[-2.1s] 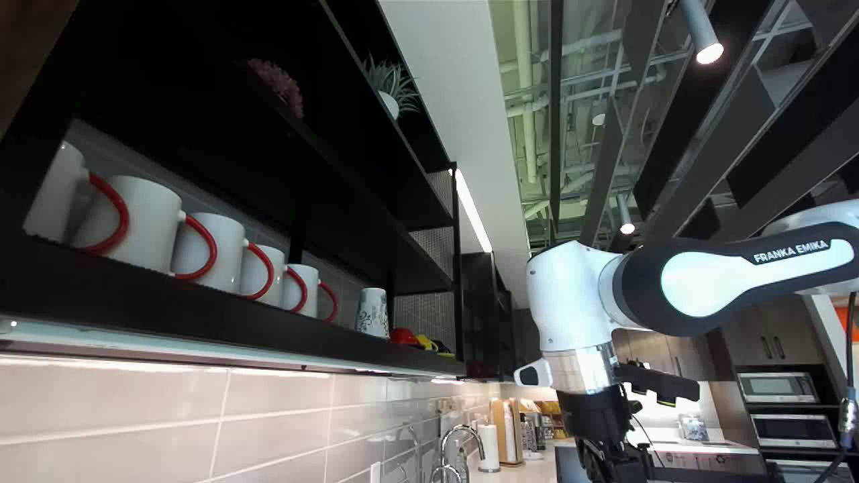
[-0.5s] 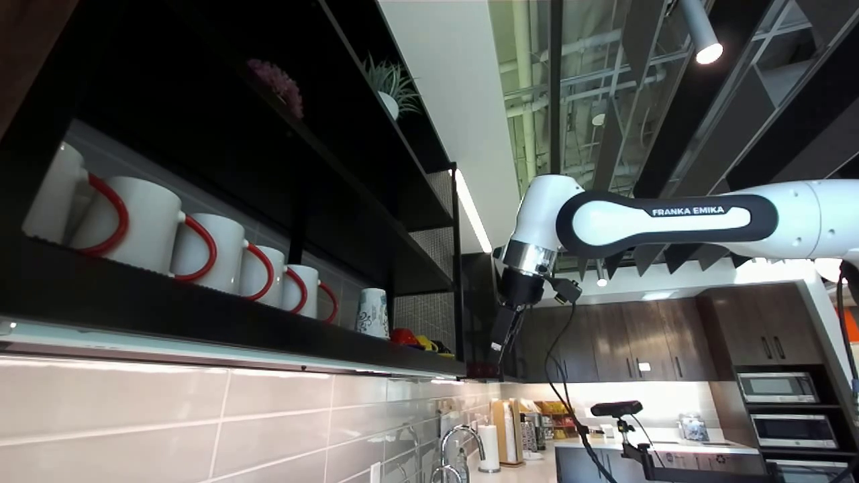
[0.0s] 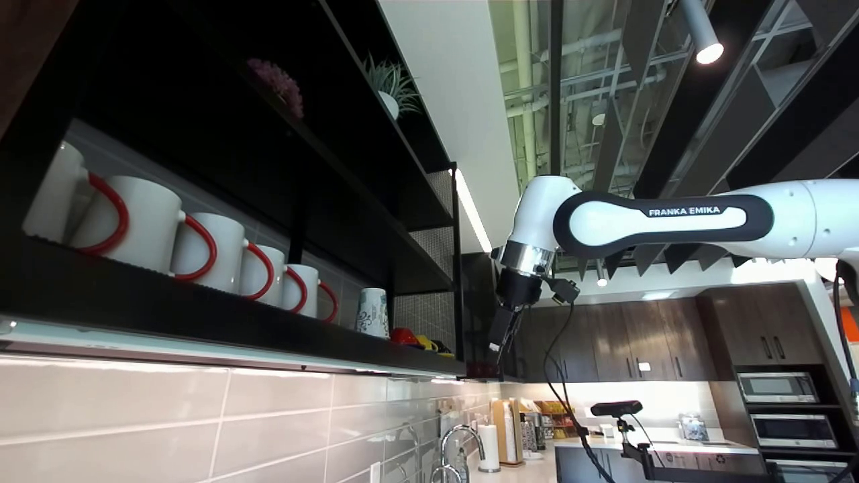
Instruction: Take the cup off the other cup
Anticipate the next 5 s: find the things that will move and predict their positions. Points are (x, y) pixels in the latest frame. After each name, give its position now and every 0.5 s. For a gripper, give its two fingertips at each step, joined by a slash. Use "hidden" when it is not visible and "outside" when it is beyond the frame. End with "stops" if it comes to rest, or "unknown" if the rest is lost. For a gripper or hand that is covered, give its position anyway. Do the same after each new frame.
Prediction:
gripper: (502, 351)/(491, 362) (484, 329)/(470, 336) (454, 292)/(437, 290) (435, 288)/(418, 284) (436, 309)/(416, 304) (420, 310)/(398, 303) (409, 305)/(387, 296) (399, 303)/(376, 293) (389, 299)/(368, 290) (380, 296)/(365, 289) (379, 292)/(364, 285)

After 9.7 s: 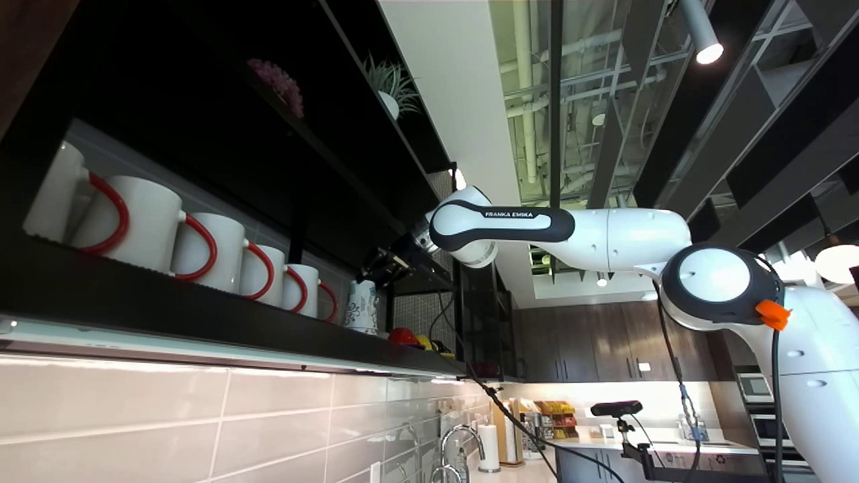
white patterned paper cup: (361, 307) (360, 308) (360, 309) (360, 309) (361, 309) (361, 307) (361, 296) (363, 280) (367, 269) (376, 271) (388, 277)
gripper: (373, 288)/(359, 281) (372, 288)/(358, 282) (371, 290)/(357, 283) (372, 290)/(357, 283) (371, 290)/(357, 283) (371, 289)/(358, 282) (372, 280)/(359, 274) (376, 263)/(363, 256) (380, 251)/(368, 243) (390, 250)/(378, 243) (402, 260)/(390, 252)

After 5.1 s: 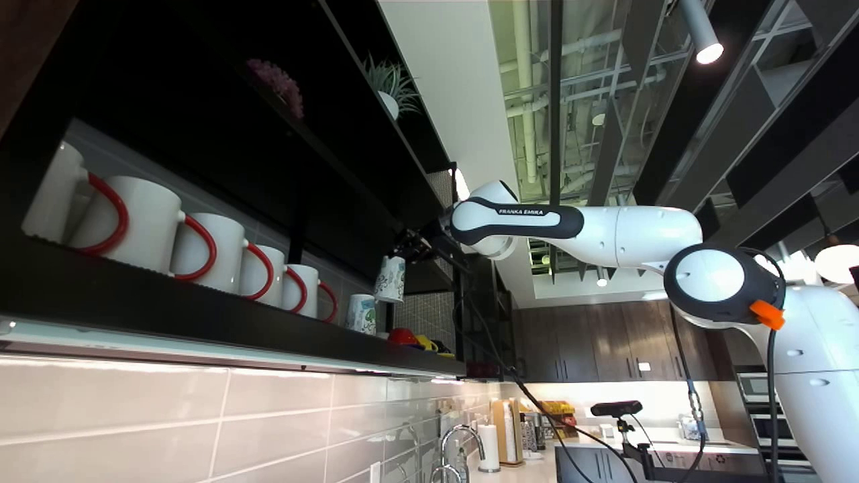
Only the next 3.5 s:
white patterned paper cup: (391, 279) (388, 297) (384, 311) (384, 320) stops
gripper: (402, 264)/(390, 256) (397, 281)/(385, 274) (393, 294)/(380, 288) (392, 303)/(379, 298) (393, 308)/(379, 302) (401, 307)/(377, 297) (410, 299)/(387, 288) (424, 295)/(401, 285)

